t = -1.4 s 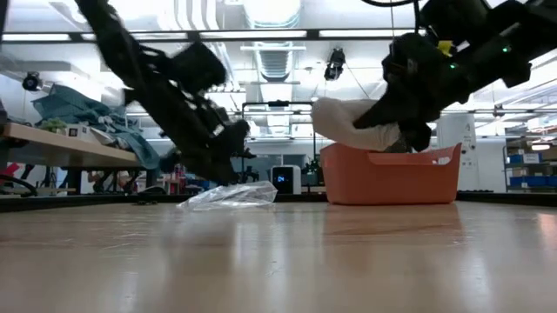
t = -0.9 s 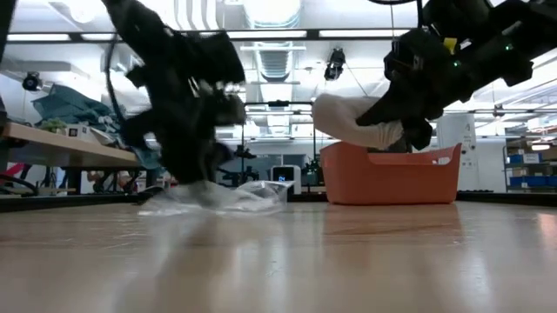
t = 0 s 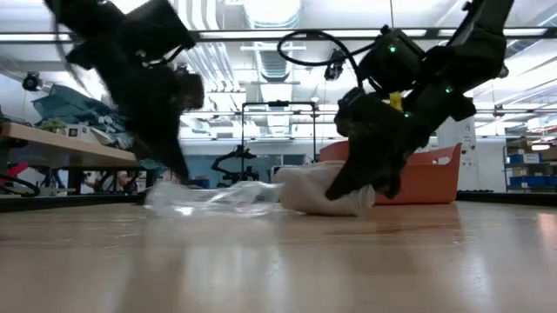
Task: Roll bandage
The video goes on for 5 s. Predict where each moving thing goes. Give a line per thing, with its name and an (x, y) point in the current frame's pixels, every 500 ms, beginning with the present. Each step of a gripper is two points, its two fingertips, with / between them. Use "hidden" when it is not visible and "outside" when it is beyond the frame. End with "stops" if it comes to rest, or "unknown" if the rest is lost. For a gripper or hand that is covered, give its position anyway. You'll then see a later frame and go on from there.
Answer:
rolled beige bandage: (324, 190) (325, 172) (326, 155) (335, 137) (355, 116) (353, 116) (350, 116) (350, 116) (347, 104) (342, 87) (343, 93)
clear plastic zip bag: (215, 199) (199, 199) (183, 199) (173, 199) (173, 199) (155, 199) (137, 198) (139, 197) (181, 178) (253, 143) (285, 120)
robot's left gripper: (191, 177)/(191, 177) (202, 193)/(202, 192) (249, 125)/(249, 124) (236, 148)/(245, 141) (230, 176)/(249, 176) (218, 195)/(235, 199) (202, 169)/(218, 173) (181, 189)/(197, 196) (241, 173)/(241, 173) (276, 118)/(276, 118) (306, 95)/(306, 95)
robot's right gripper: (331, 197)/(333, 202) (306, 179)/(308, 185) (308, 136)/(308, 143) (347, 137)/(346, 143) (360, 122)/(360, 128) (355, 123)/(355, 129) (355, 122)/(355, 129) (356, 122)/(355, 129) (354, 117)/(353, 124) (341, 81)/(340, 89) (351, 116)/(352, 123)

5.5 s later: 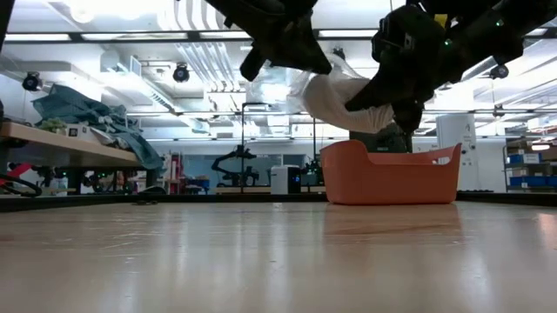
rolled beige bandage: (348, 103) (340, 76) (341, 54) (329, 55) (328, 44) (327, 30) (319, 24) (319, 24) (318, 24) (321, 28) (336, 37)
clear plastic zip bag: (303, 87) (310, 69) (315, 59) (312, 63) (316, 48) (319, 35) (312, 28) (312, 27) (311, 26) (312, 28) (327, 31)
robot's left gripper: (329, 70)/(329, 70) (320, 82)/(320, 82) (324, 77)/(324, 77) (342, 50)/(342, 50) (351, 13)/(351, 13) outside outside outside outside outside outside
robot's right gripper: (349, 111)/(350, 117) (343, 76)/(343, 82) (338, 57)/(339, 65) (327, 46)/(331, 62) (330, 7)/(341, 33) outside outside outside outside outside outside

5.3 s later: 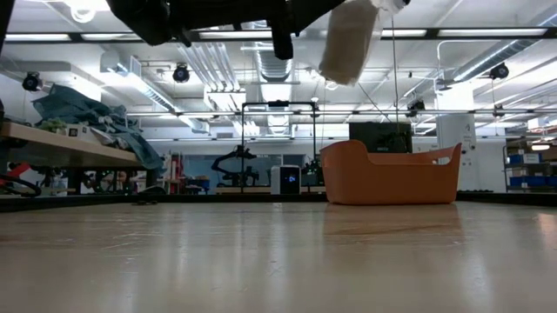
rolled beige bandage: (350, 40) (381, 30) (365, 35) (355, 36) (345, 41) (336, 57) (328, 73) (327, 77) (323, 83) (322, 78) (319, 71)
clear plastic zip bag: (341, 31) (370, 21) (343, 24) (334, 25) (325, 28) (321, 40) (317, 52) (314, 56) (311, 59) (309, 58) (308, 50)
robot's right gripper: outside outside outside outside outside outside outside outside outside outside (340, 1)/(333, 7)

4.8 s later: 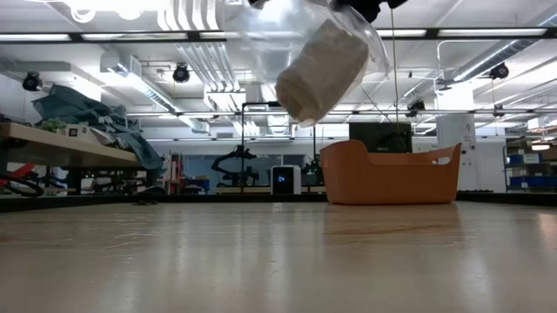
rolled beige bandage: (322, 71) (314, 70) (318, 55) (321, 40) (316, 14) (309, 2) (307, 6) (302, 1) (301, 0) (301, 0) (303, 6)
clear plastic zip bag: (313, 52) (300, 47) (299, 34) (298, 22) (294, 4) (292, 0) (292, 0) (288, 0) (286, 0) (284, 0) (280, 1)
robot's right gripper: (339, 1)/(334, 6) outside/(330, 2) outside (388, 9)/(383, 15) (394, 11)/(387, 20) (397, 2)/(387, 14) outside outside outside outside outside

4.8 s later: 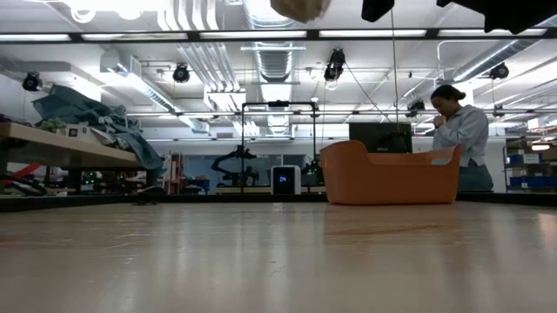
rolled beige bandage: (301, 0) (306, 16) (325, 25) (293, 15) (282, 14) (272, 8) (274, 1) (281, 3) (293, 8) (313, 17) (336, 15)
clear plastic zip bag: (283, 0) (277, 3) (291, 14) (267, 6) (262, 4) (259, 3) (260, 0) (263, 0) (275, 2) (300, 10) (325, 10)
robot's right gripper: outside outside outside outside/(362, 3) (394, 13)/(383, 33) (370, 1)/(362, 23) outside outside outside outside outside

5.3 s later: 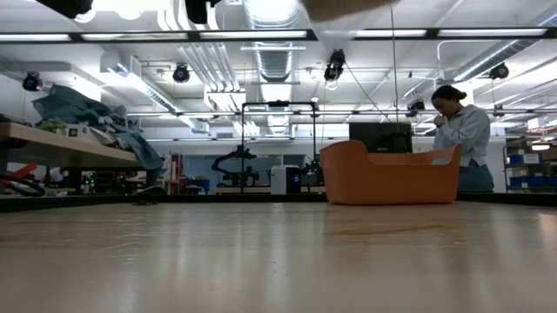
rolled beige bandage: (348, 0) hidden hidden (339, 0) (333, 26) (325, 58) (290, 94) (278, 101) (278, 97) (280, 91) (276, 95)
clear plastic zip bag: (332, 0) hidden hidden (331, 0) (329, 16) (326, 37) (310, 62) (305, 67) (305, 64) stops
robot's left gripper: outside outside outside outside outside outside (291, 14)/(291, 14) (290, 14)/(290, 14) (291, 10)/(291, 10) (291, 2)/(291, 2) (291, 2)/(291, 2)
robot's right gripper: outside outside outside outside outside outside (387, 26)/(381, 42) outside outside outside outside

